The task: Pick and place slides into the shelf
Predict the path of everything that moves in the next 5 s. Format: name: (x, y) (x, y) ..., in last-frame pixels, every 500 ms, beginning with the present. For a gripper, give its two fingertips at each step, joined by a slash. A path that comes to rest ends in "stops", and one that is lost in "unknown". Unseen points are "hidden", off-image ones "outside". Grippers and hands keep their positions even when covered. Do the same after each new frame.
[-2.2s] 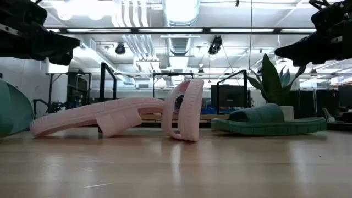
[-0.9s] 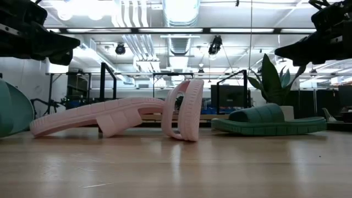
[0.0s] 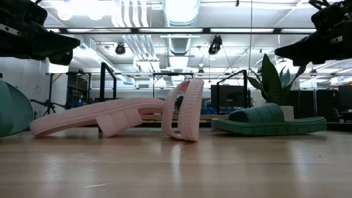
robot's left gripper: (79, 45)/(79, 45) (79, 45)/(79, 45) (79, 45)/(79, 45) (79, 45)/(79, 45) (79, 45)/(79, 45) (79, 45)/(79, 45) (79, 44)/(79, 44) (79, 43)/(79, 43) (93, 45)/(93, 45) (98, 36)/(97, 37) (101, 21)/(100, 22)
robot's right gripper: (275, 52)/(275, 52) (275, 52)/(275, 52) (275, 52)/(275, 52) (275, 52)/(275, 52) (275, 52)/(275, 52) (275, 52)/(275, 52) (275, 52)/(275, 52) (275, 37)/(275, 37) (270, 27)/(269, 30) (251, 36)/(256, 45) (260, 74)/(268, 82)

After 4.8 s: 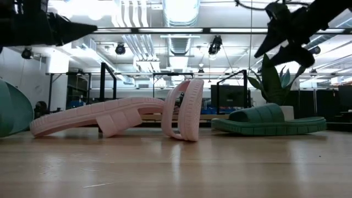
green slide sandal: (268, 122) (268, 122) (268, 122) (262, 122) (254, 99) (222, 45) (218, 40) (213, 35) (216, 41) (213, 35) (212, 31)
pink slide sandal: (184, 110) (184, 110) (184, 110) (184, 110) (184, 110) (196, 110) (210, 116) (224, 121) stops
robot's left gripper: (100, 28)/(99, 29) (102, 18)/(101, 18) (104, 20)/(103, 21) (104, 21)/(103, 21) (104, 20)/(103, 20) (104, 11)/(102, 19) (145, 16)/(143, 30) (176, 25)/(176, 41) (182, 39)/(179, 54) (180, 39)/(177, 54) (184, 35)/(182, 48)
robot's right gripper: (256, 59)/(262, 68) (265, 90)/(274, 99) (259, 100)/(267, 111) (253, 109)/(255, 111) (243, 80)/(243, 80) (218, 29)/(218, 29) (207, 15)/(207, 16) (209, 20)/(209, 20) (209, 22)/(210, 23) (210, 18)/(210, 18) (209, 16)/(209, 16)

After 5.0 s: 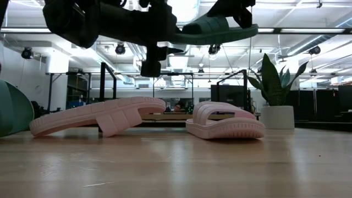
green slide sandal: (212, 31) (209, 32) (196, 37) (176, 43) (155, 48) (161, 46) (168, 43) (167, 42) (166, 41) (168, 36) (172, 29)
robot's left gripper: (184, 35)/(182, 48) (182, 39)/(181, 41) (169, 43)/(169, 44) (160, 45)/(161, 46) (148, 52)/(149, 53) (153, 47)/(154, 48) (152, 42)/(153, 43) (152, 42)/(153, 43) (152, 41)/(153, 43) (153, 40)/(154, 41) (154, 36)/(158, 41)
robot's right gripper: (209, 16)/(209, 16) (209, 18)/(209, 19) (208, 15)/(211, 19) outside outside (209, 3)/(208, 1) (207, 20)/(203, 12) (196, 32)/(189, 18) (182, 46)/(176, 34) (181, 46)/(178, 40) (185, 41)/(183, 39)

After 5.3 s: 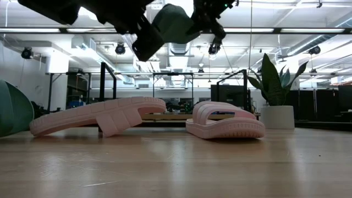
green slide sandal: (174, 25) (181, 10) (197, 9) (210, 9) (211, 14) (207, 17) (204, 19) (202, 19) (200, 19) (199, 21) (187, 32)
robot's left gripper: (151, 27)/(160, 41) outside/(164, 9) outside outside outside outside outside outside/(194, 2) outside/(190, 11) (187, 2)/(190, 10) (187, 6)/(187, 6)
robot's right gripper: (189, 31)/(188, 29) (192, 24)/(192, 22) (194, 16)/(194, 14) (206, 28)/(205, 25) (204, 39)/(204, 36) (205, 43)/(204, 40) (205, 45)/(205, 42) (204, 43)/(204, 40) (204, 41)/(203, 39) (204, 42)/(203, 40) (204, 44)/(204, 39)

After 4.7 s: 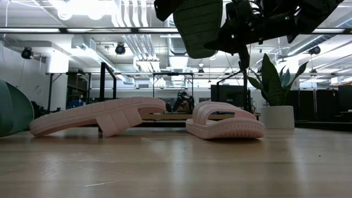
green slide sandal: (198, 22) (179, 38) (160, 55) (151, 68) (148, 79) (145, 90) (144, 101) (145, 105) stops
robot's left gripper: (188, 5)/(189, 8) (177, 8)/(177, 8) (156, 27)/(156, 27) (141, 60)/(141, 60) (139, 68)/(139, 68) (141, 77)/(141, 77) (145, 82)/(146, 89) (145, 82)/(147, 89) (159, 80)/(161, 89) (159, 86)/(159, 97) (155, 89)/(155, 96)
robot's right gripper: (204, 41)/(203, 39) (205, 45)/(205, 38) (205, 43)/(207, 40) (205, 45)/(206, 43) (205, 46)/(206, 44) (205, 46)/(206, 44) stops

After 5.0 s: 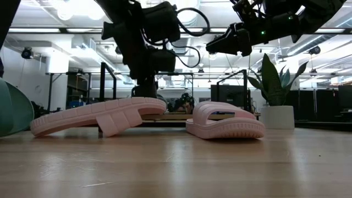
green slide sandal: (147, 106) (140, 103) (134, 99) (125, 102) (123, 104) stops
robot's left gripper: (155, 89)/(155, 96) (150, 92)/(150, 92) (141, 87)/(141, 88) (134, 94)/(134, 94) (132, 90)/(130, 98) (162, 68)/(164, 66) (164, 33)/(161, 28) (155, 44)/(150, 40) (155, 44)/(151, 40) (154, 47)/(150, 42) (154, 48)/(150, 43)
robot's right gripper: (206, 49)/(206, 46) (206, 49)/(206, 46) (206, 49)/(206, 46) (206, 49)/(206, 46) (206, 49)/(206, 46) (206, 49)/(207, 46) (221, 11)/(216, 12) (247, 46)/(235, 40) (242, 104)/(229, 90) (237, 116)/(225, 100) (234, 121)/(224, 104)

